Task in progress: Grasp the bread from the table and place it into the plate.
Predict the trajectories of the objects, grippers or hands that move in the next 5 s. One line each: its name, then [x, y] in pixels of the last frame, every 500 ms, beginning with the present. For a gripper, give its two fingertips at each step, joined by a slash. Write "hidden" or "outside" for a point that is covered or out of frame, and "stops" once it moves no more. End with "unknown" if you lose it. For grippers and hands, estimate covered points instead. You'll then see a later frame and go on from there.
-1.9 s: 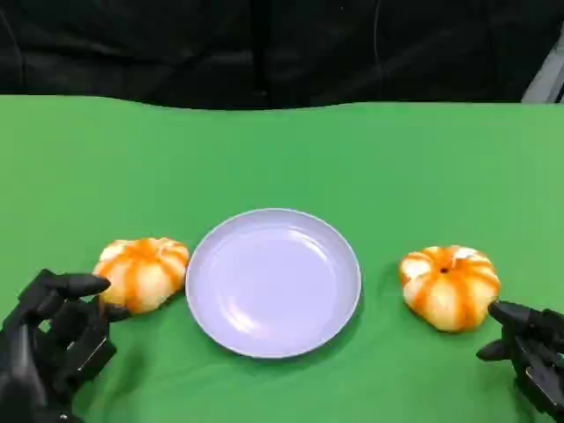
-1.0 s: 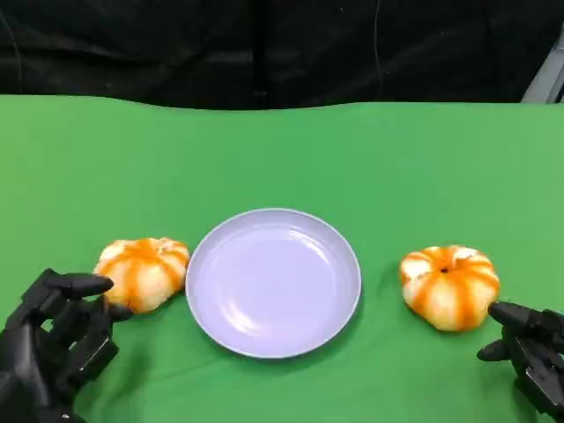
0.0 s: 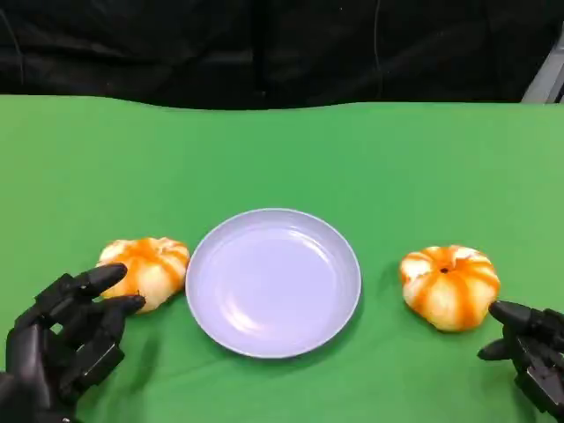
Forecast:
left gripper: [118, 308]/[125, 269] [131, 304]/[120, 257] [147, 319]/[120, 249] [149, 318]/[129, 235] [153, 318]/[144, 236] [159, 319]/[159, 241] [162, 320]/[170, 246] [156, 320]/[163, 249] [159, 317]/[164, 243] [155, 315]/[164, 242] [142, 313]/[166, 243]

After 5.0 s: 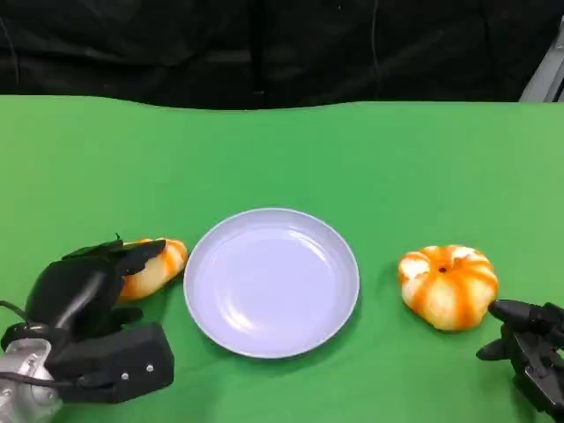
orange-striped bread bun: [140, 268] [138, 269] [137, 269] [126, 269] [124, 247] [134, 241] [164, 249] [197, 259] [226, 269] [255, 278] [277, 286]
left gripper: [142, 313]/[166, 243] [139, 303]/[164, 250] [139, 301]/[163, 255] [132, 300]/[154, 253] [131, 282]/[153, 234] [141, 278]/[163, 230] [165, 284]/[189, 238] [189, 295]/[220, 252] [217, 302]/[250, 262] [244, 308]/[279, 272] [267, 315]/[301, 276]

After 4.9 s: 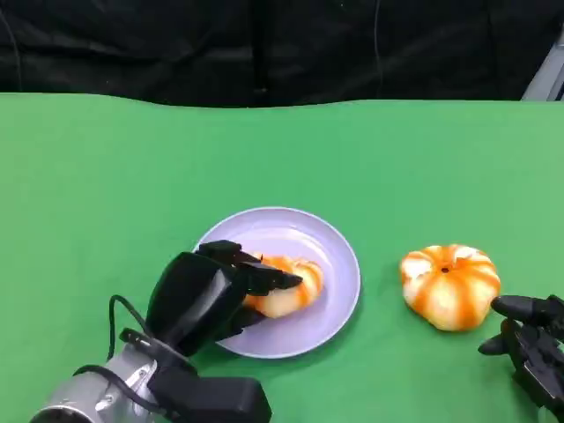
left gripper: [265, 314]/[302, 280] [273, 321]/[297, 259] [280, 319]/[297, 240] [277, 308]/[287, 221] [230, 277]/[229, 198] [179, 247]/[165, 174] [126, 243]/[93, 200] [94, 263]/[72, 207] [98, 269]/[87, 226] [102, 276]/[102, 246] [104, 281]/[114, 264]

